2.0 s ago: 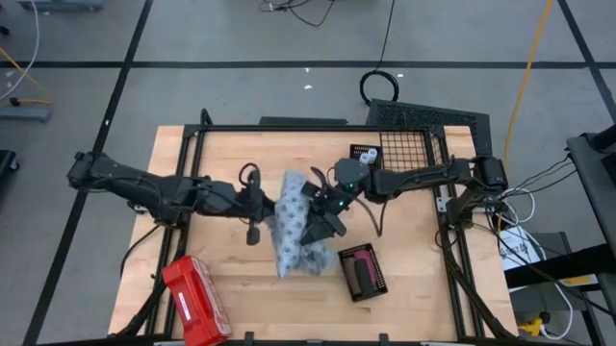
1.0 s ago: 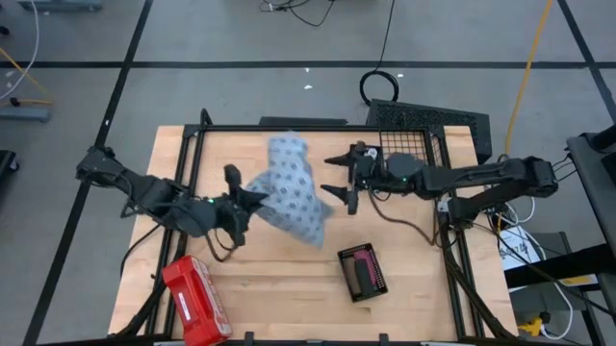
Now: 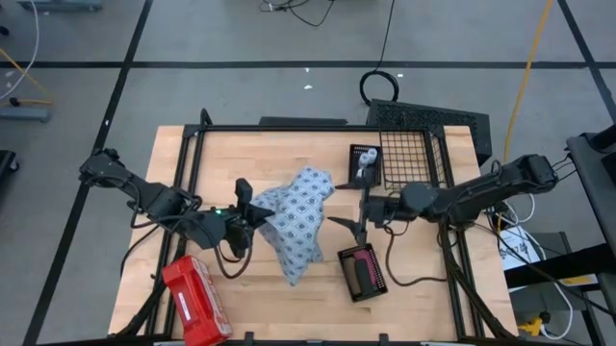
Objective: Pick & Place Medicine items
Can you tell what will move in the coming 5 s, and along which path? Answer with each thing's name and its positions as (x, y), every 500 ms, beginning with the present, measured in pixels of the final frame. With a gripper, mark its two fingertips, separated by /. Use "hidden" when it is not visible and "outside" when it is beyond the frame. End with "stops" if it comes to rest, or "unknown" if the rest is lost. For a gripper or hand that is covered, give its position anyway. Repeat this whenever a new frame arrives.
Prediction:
light blue patterned cloth: (296, 219) (295, 220) (298, 213) (302, 209) (307, 202) (306, 198) (303, 204) (301, 229) (325, 215) (355, 187) (385, 158)
robot's left gripper: (277, 214)/(276, 214) (276, 211)/(276, 211) (280, 200)/(280, 200) (286, 196)/(286, 196) (294, 191)/(293, 191) (297, 195)/(297, 195) (298, 210)/(298, 210) (299, 218)/(298, 219) (269, 223)/(268, 230) (234, 199)/(233, 207) (241, 203)/(241, 210)
robot's right gripper: (328, 215)/(331, 187) (326, 230)/(328, 201) (321, 222)/(327, 190) (307, 216)/(312, 185) (297, 208)/(300, 180) (308, 209)/(313, 183) (304, 212)/(308, 190) (300, 224)/(299, 219) (326, 216)/(326, 211) (380, 157)/(382, 152) (408, 125)/(410, 121)

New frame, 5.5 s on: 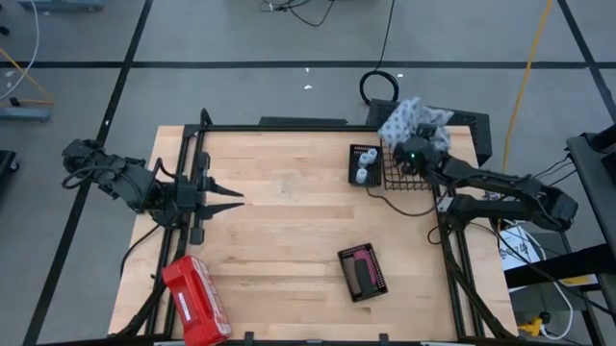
light blue patterned cloth: (415, 129) (415, 131) (415, 134) (413, 145) (412, 154) stops
robot's left gripper: (246, 197)/(246, 204) (246, 197)/(246, 204) (246, 198)/(246, 204) (246, 198)/(246, 205) (246, 198)/(246, 205) (246, 199)/(246, 205) (246, 199)/(246, 205) (214, 180)/(214, 185) (219, 189)/(219, 194) (231, 203)/(230, 208) (233, 198)/(233, 202)
robot's right gripper: (410, 136)/(412, 133) (407, 148)/(412, 141) (410, 151)/(424, 137) (403, 140)/(418, 127) (396, 127)/(399, 124) (392, 143)/(393, 143) (403, 124)/(403, 124) (436, 132)/(437, 132) (412, 155)/(412, 155) (402, 173)/(401, 173) (387, 194)/(387, 193)

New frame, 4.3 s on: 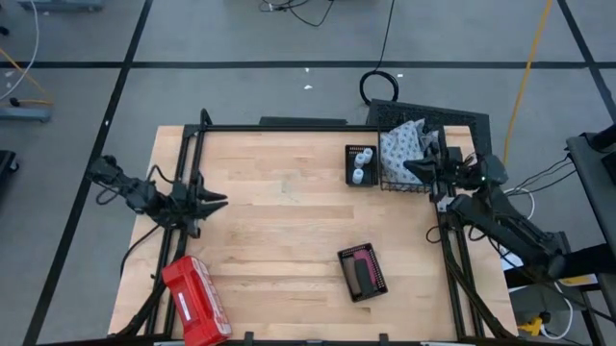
robot's right gripper: (405, 162)/(405, 162) (395, 186)/(395, 186) (381, 202)/(381, 202) stops

